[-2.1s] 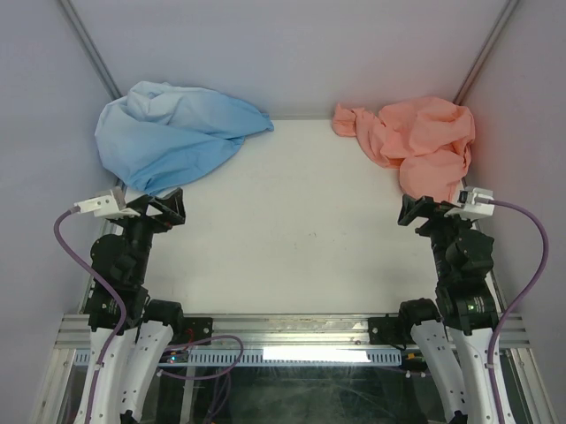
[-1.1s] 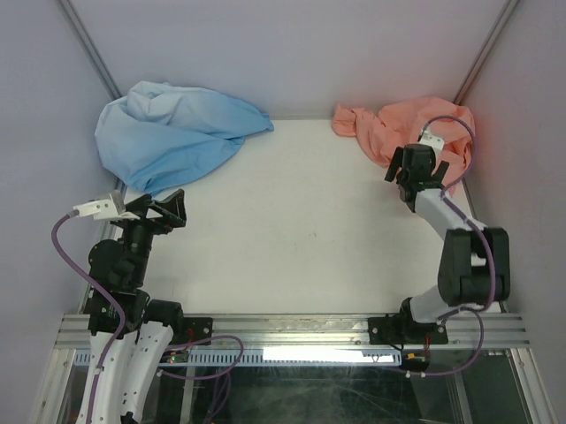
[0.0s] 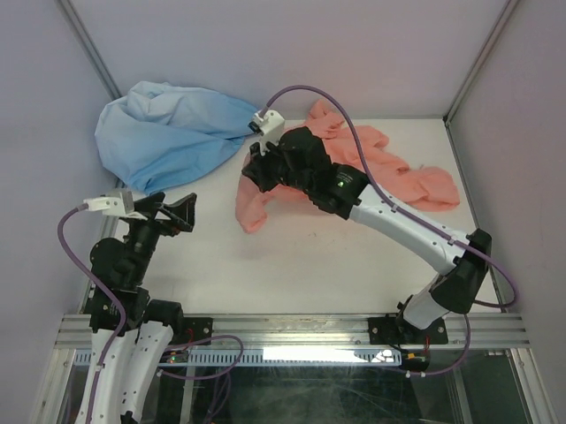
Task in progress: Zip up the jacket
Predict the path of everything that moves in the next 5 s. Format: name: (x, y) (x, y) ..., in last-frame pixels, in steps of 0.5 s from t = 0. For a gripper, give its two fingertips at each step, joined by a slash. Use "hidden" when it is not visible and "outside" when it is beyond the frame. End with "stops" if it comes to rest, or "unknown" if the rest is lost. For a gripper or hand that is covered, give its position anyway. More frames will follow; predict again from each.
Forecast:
salmon-pink hooded jacket: (341, 170) (326, 190) (327, 189) (328, 189) (304, 183) (261, 176) (282, 209) (292, 216) (294, 215) (302, 209) (311, 205)
robot's left gripper: (163, 192)/(194, 192) (192, 192)/(217, 192) (253, 214)/(276, 217) (274, 198)/(298, 205) (256, 150)/(257, 150) (242, 87)/(243, 87) (305, 114)/(311, 117) (274, 149)/(294, 152) (274, 208)/(291, 209) (259, 233)/(275, 232) (247, 244)/(263, 241)
robot's right gripper: (246, 169)/(246, 169) (304, 121)/(304, 121) (300, 124)/(300, 124) (298, 132)/(298, 132) (314, 121)/(314, 121) (344, 94)/(344, 94) (371, 98)/(376, 97) (341, 166)/(365, 164) (295, 254)/(314, 249) (329, 215)/(348, 220) (352, 196)/(373, 200)

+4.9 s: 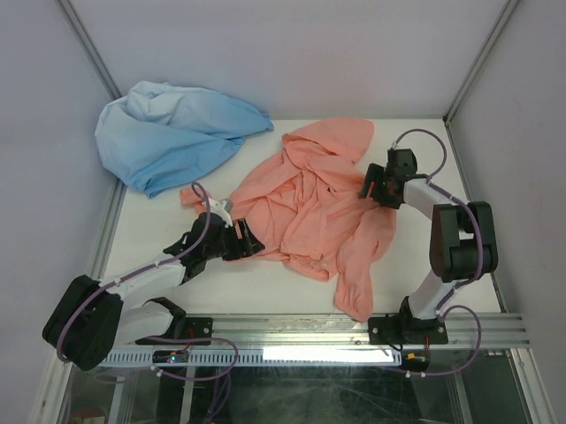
salmon-pink hooded jacket: (311, 205) (311, 206) (311, 206) (311, 206) (310, 206) (310, 207) (310, 207) (310, 207) (294, 212) stops
robot's left gripper: (247, 249)/(263, 246) (270, 230)/(286, 230) (275, 234)/(291, 234) (276, 239)/(292, 239) (279, 238)/(294, 238) (250, 215)/(268, 212) (231, 229)/(251, 223) (237, 234)/(238, 234) (194, 222)/(205, 214) (253, 228)/(263, 226) (266, 241)/(267, 241)
robot's right gripper: (360, 196)/(380, 203) (330, 221)/(348, 222) (314, 237)/(328, 239) (309, 230)/(312, 231) (302, 230)/(305, 231) (328, 205)/(328, 205) (383, 192)/(383, 192) (383, 197)/(383, 197) (390, 195)/(390, 195) (376, 197)/(376, 197) (372, 198)/(372, 198)

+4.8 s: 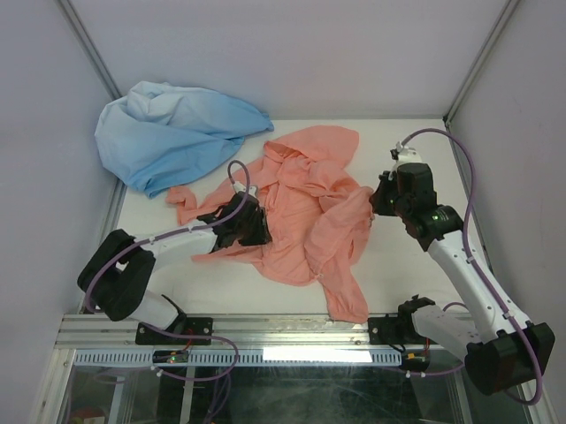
salmon-pink hooded jacket: (291, 212) (295, 214) (296, 206) (297, 196) (298, 198) (299, 201) stops
robot's left gripper: (262, 240)/(270, 239) (245, 198)/(246, 198) (178, 89)/(178, 89) (264, 217)/(264, 217) (275, 264)/(284, 265) (276, 249)/(291, 251) (290, 263)/(304, 264) (279, 249)/(295, 251) (290, 251)/(305, 251) (289, 254)/(303, 253) (297, 249)/(306, 247)
robot's right gripper: (372, 199)/(372, 199) (385, 179)/(385, 179) (421, 101)/(421, 101) (328, 213)/(328, 213) (309, 260)/(319, 256) (329, 249)/(342, 247) (355, 231)/(371, 235) (330, 236)/(343, 236) (318, 256)/(321, 256) (306, 241)/(306, 241) (304, 245)/(304, 245)

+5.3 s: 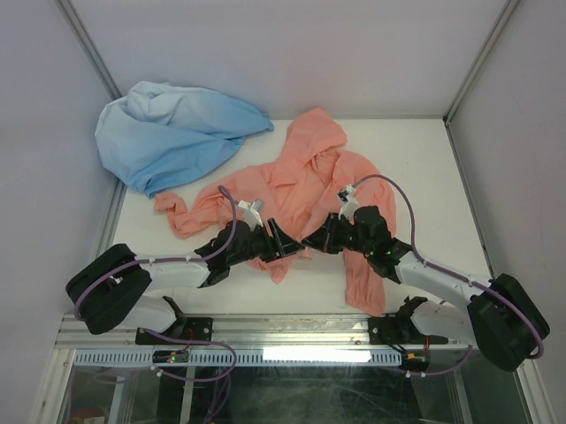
robot's left gripper: (295, 249)/(303, 245) (300, 243)/(301, 243) (298, 232)/(298, 232) (297, 230)/(297, 230) (297, 228)/(297, 228) (291, 222)/(291, 222) (293, 219)/(293, 220) (295, 225)/(295, 225) (297, 225)/(297, 225) (297, 225)/(297, 225) (285, 224)/(292, 228)
robot's right gripper: (302, 241)/(302, 241) (304, 242)/(304, 242) (310, 244)/(319, 241) (294, 262)/(303, 254) (290, 253)/(292, 251) (295, 258)/(297, 255) (297, 243)/(310, 227) (295, 237)/(306, 221) (293, 241)/(300, 228) (294, 237)/(296, 233) (303, 234)/(303, 234)

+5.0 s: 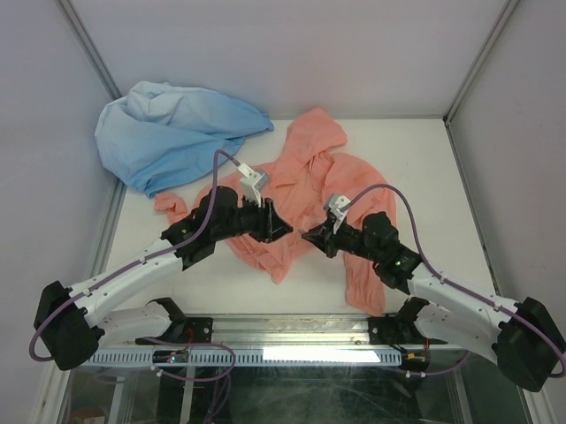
robot's left gripper: (285, 224)/(292, 228) (270, 262)/(282, 267) (269, 269)/(280, 277) (272, 270)/(279, 277) (280, 272)/(280, 272) (279, 228)/(280, 228) (278, 224)/(279, 224) (280, 216)/(281, 216) stops
robot's right gripper: (302, 234)/(302, 234) (312, 243)/(312, 243) (313, 242)/(313, 242) (314, 241)/(314, 241) (315, 240)/(315, 240) (316, 240)/(316, 240) (304, 234)/(304, 234) (292, 235)/(292, 235) (290, 233)/(290, 233) stops

